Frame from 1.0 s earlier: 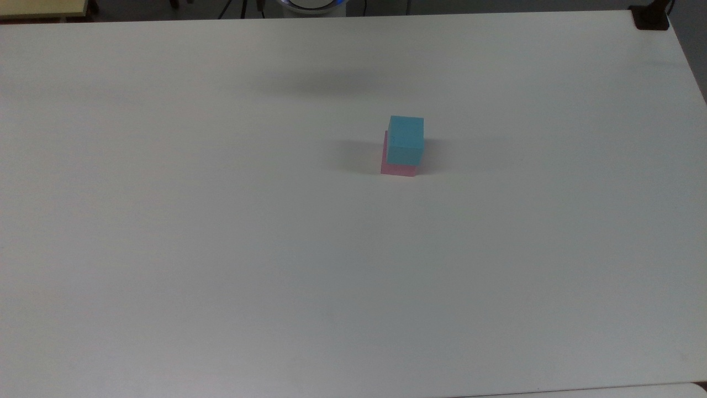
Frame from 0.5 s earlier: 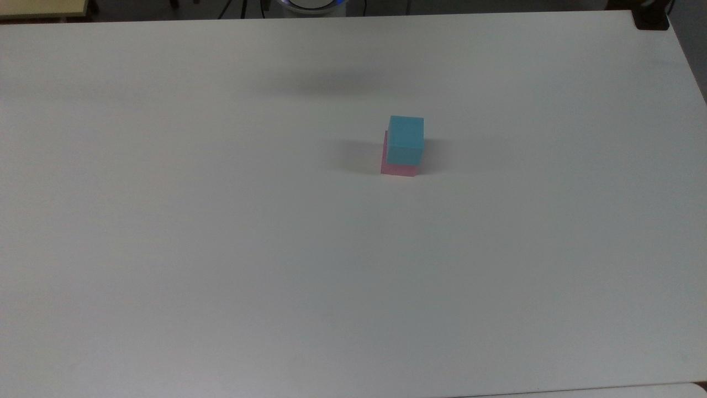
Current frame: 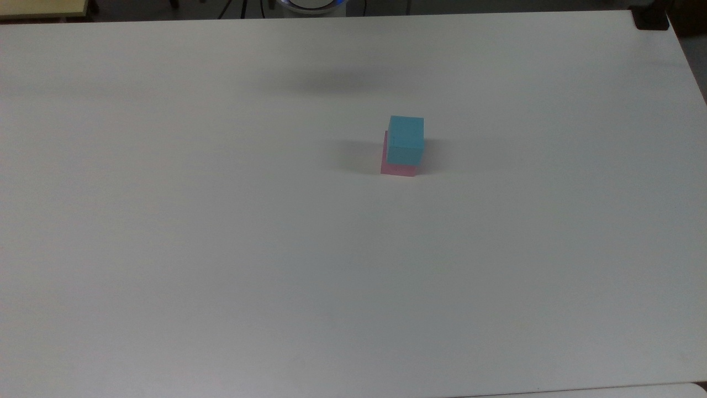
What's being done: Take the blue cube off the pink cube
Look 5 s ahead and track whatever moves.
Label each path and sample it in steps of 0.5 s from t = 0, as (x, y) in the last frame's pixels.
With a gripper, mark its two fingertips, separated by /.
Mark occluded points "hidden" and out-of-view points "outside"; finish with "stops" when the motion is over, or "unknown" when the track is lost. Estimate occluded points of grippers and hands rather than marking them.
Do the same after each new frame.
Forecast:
blue cube: (405, 140) (405, 140) (405, 140) (405, 140) (409, 141) (404, 140) (341, 129) (277, 130) (261, 151) (251, 155) (250, 155)
gripper: outside/(276, 2) (276, 37)/(339, 45) (354, 105)/(410, 113) (379, 138)/(432, 148) (389, 148)/(438, 157) (395, 153)/(426, 157) (333, 130)/(363, 131) (252, 121)/(281, 119) (239, 139)/(266, 137) (225, 144)/(260, 143) (202, 87)/(258, 90)

